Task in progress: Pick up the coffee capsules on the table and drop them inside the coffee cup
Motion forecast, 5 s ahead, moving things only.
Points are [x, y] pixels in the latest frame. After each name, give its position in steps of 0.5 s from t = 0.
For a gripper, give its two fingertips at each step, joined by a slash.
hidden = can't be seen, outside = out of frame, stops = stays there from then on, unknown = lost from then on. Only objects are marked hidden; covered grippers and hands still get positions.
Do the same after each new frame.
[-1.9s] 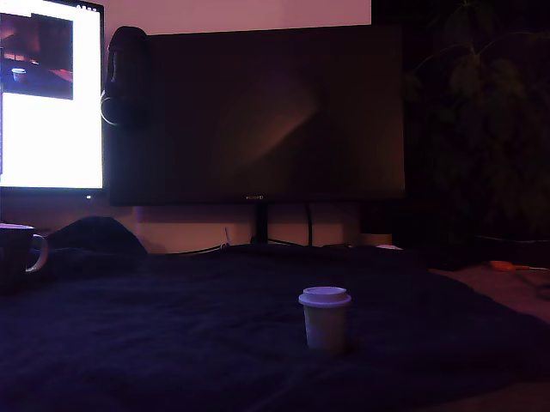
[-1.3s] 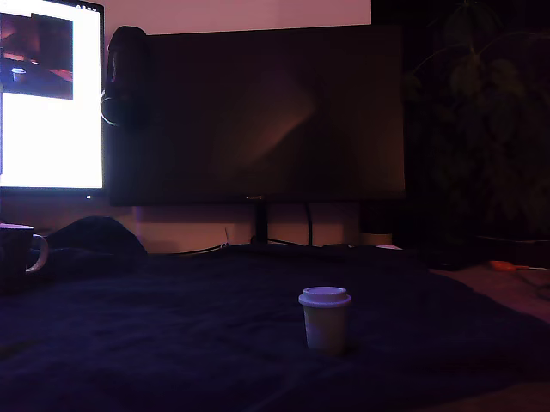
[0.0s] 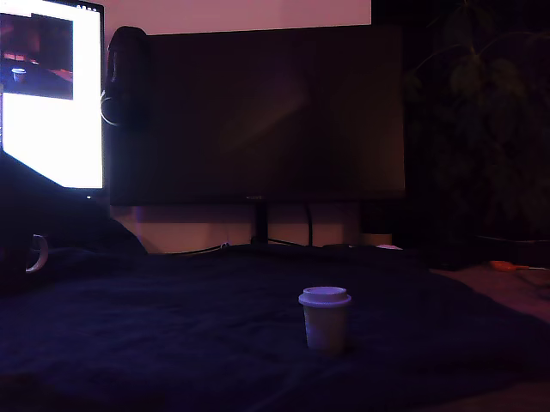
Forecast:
white cup-shaped coffee capsule: [326, 320] [326, 320] [326, 320] [326, 320] [326, 320] [326, 320] [326, 320] [325, 315] [323, 307] [322, 299] [306, 227]
gripper: [98, 218]/[98, 217] [123, 240]/[127, 237] [143, 253]/[168, 244] [202, 270]/[237, 264] [262, 280]/[304, 277] [300, 298]/[346, 299] [316, 308]/[364, 309] [321, 325]/[369, 329] [322, 336]/[358, 341] [332, 324]/[354, 327] [329, 254]/[349, 252]

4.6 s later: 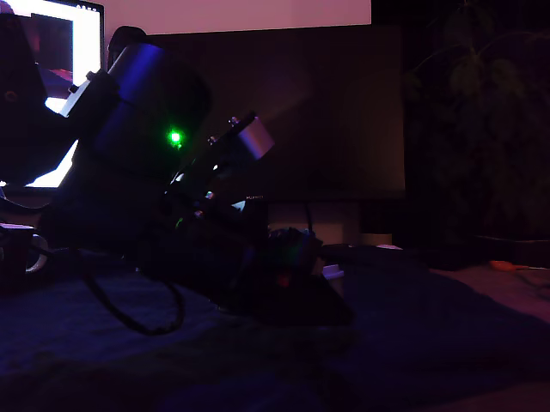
white cup-shaped coffee capsule: [321, 297] [302, 210] [233, 157] [160, 133] [78, 111] [17, 110] hidden hidden hidden hidden hidden
gripper: [334, 319]/[355, 321] [319, 228]/[339, 225] [238, 173]/[255, 168] [169, 151]/[184, 146] [76, 134]/[93, 130] outside/[1, 128] outside outside outside outside/[5, 198] outside/[3, 210]

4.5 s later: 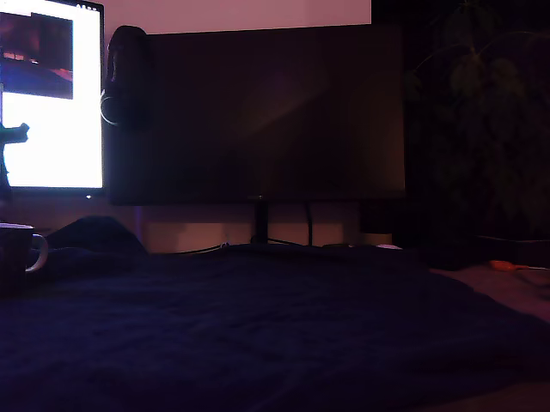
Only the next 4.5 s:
gripper: outside/[5, 198] outside/[3, 210] outside/[6, 210] outside outside [21, 109]/[21, 109] [9, 114]/[10, 114] outside outside outside

